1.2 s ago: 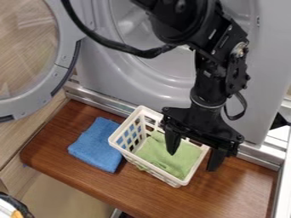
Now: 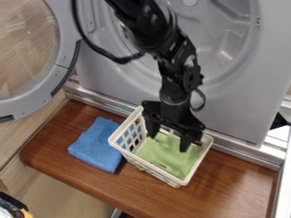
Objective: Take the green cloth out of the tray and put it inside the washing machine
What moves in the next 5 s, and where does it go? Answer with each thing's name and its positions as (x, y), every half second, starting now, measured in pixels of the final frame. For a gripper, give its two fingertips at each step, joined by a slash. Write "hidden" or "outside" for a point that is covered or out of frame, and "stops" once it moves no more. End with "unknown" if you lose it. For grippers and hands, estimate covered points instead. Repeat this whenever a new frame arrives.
green cloth: (167, 156) (167, 157) (166, 159) (166, 155) (166, 147) (166, 128) (165, 97) (172, 73) (179, 63) stops
black robot gripper: (152, 137)/(183, 152) (154, 147)/(179, 159) (157, 157)/(175, 166) (160, 154)/(173, 161) (164, 142)/(173, 147) (164, 121)/(172, 125) (162, 90)/(170, 94) (168, 66)/(176, 69) (176, 57)/(183, 61) (168, 58)/(186, 63) (161, 55)/(190, 61)

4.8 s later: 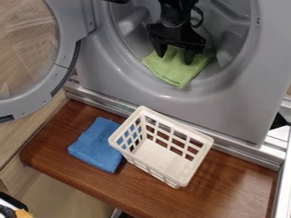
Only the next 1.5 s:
black robot gripper: (161, 57)/(188, 64) (165, 59)/(198, 64) (188, 89)/(225, 99) (210, 120)/(252, 134)

